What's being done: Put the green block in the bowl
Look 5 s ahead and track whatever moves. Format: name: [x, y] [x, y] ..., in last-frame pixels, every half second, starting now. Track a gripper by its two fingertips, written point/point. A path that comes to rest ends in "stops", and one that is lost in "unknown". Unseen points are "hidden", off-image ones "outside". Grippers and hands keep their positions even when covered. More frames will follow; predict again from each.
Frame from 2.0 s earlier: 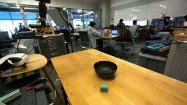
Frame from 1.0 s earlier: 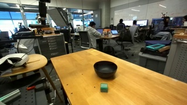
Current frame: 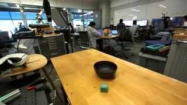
gripper: [50, 21]/[49, 19] [50, 21]/[49, 18] [50, 21]/[49, 19] [53, 24]/[51, 24] [62, 28]/[58, 27] [77, 33]/[70, 33] [84, 41]/[75, 41] [91, 50]/[80, 49] [95, 57]/[83, 55] [94, 58]/[83, 53] [93, 58]/[82, 54]

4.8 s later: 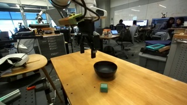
green block: [104, 88] [104, 88] [104, 88] [104, 88] [104, 88] [104, 88] [104, 88] [103, 88] [104, 83] [105, 78] [106, 72]
gripper: [93, 58]/[83, 54] [95, 59]/[83, 57] [97, 66]/[84, 65] [101, 77]/[86, 75] [110, 80]/[94, 79] [107, 83]/[92, 82] [109, 87]/[94, 86] [107, 90]/[98, 89] [107, 89]/[100, 89] [109, 85]/[101, 85] [110, 74]/[102, 74]

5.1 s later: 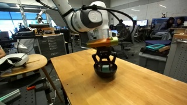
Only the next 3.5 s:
green block: [106, 69] [106, 62] [105, 64] [106, 67] [106, 70] stops
gripper: [110, 70]/[103, 71] [109, 62]/[103, 63] [108, 65]/[102, 66] [108, 71]/[102, 71] [112, 71]/[102, 71] [116, 65]/[104, 65] [117, 58]/[105, 57] [112, 58]/[104, 54]

